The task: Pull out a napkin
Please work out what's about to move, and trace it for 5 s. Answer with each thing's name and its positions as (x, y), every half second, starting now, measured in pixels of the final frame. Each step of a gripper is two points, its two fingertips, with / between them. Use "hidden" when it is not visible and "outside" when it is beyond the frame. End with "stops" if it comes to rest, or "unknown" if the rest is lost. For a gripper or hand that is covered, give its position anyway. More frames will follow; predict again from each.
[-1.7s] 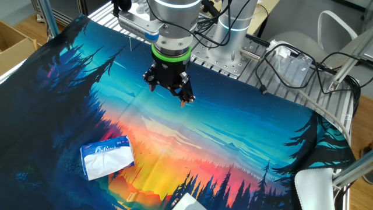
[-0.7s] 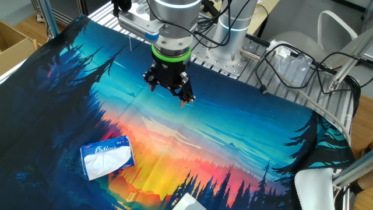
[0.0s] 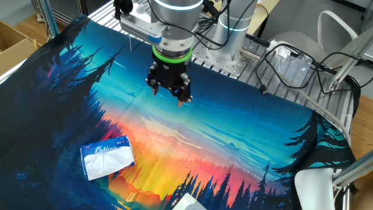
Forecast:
gripper: (179, 104)/(156, 92) (173, 102)/(161, 97) (167, 100)/(167, 100) (167, 101)/(167, 101) (161, 104)/(161, 104) (156, 110)/(156, 110) (146, 116)/(146, 116) (136, 122)/(136, 122) (127, 128)/(127, 128) (126, 132)/(126, 132) (126, 131)/(126, 131)

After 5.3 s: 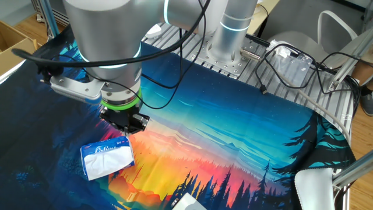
gripper: (127, 133)/(127, 133) (128, 132)/(128, 132) (128, 132)/(128, 132) (128, 132)/(128, 132) (128, 132)/(128, 132) (127, 134)/(127, 134) (128, 132)/(128, 132) (127, 134)/(127, 134) (120, 144)/(120, 144) (120, 150)/(120, 150) (120, 156)/(118, 155)

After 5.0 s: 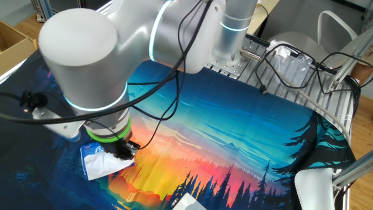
white paper napkin: (108, 162) (108, 162) (108, 162) (108, 162) (108, 162) (108, 162) (107, 162) (104, 164) (104, 164) (103, 161) (101, 157)
gripper: (121, 156)/(119, 155) (128, 161)/(112, 152) (136, 165)/(107, 149) (136, 169)/(107, 153) (136, 169)/(108, 154) (134, 169)/(109, 157) (133, 167)/(112, 158) (125, 166)/(118, 163) (122, 164)/(122, 164) (120, 158)/(120, 158) (112, 148)/(112, 148)

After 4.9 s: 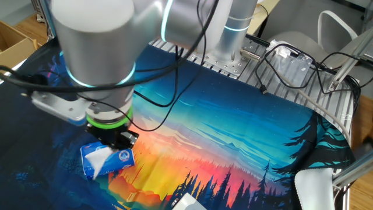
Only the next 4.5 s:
white paper napkin: (100, 158) (103, 151) (108, 148) (114, 140) (124, 137) (142, 136) (161, 136) (156, 152) (152, 163) (151, 167)
gripper: (114, 148)/(114, 148) (110, 136)/(110, 136) (108, 128)/(108, 128) (109, 123)/(109, 123) (121, 121)/(121, 121) (138, 121)/(138, 121) (157, 120)/(157, 120) (165, 118)/(164, 118) (172, 120)/(161, 113) (182, 125)/(154, 106)

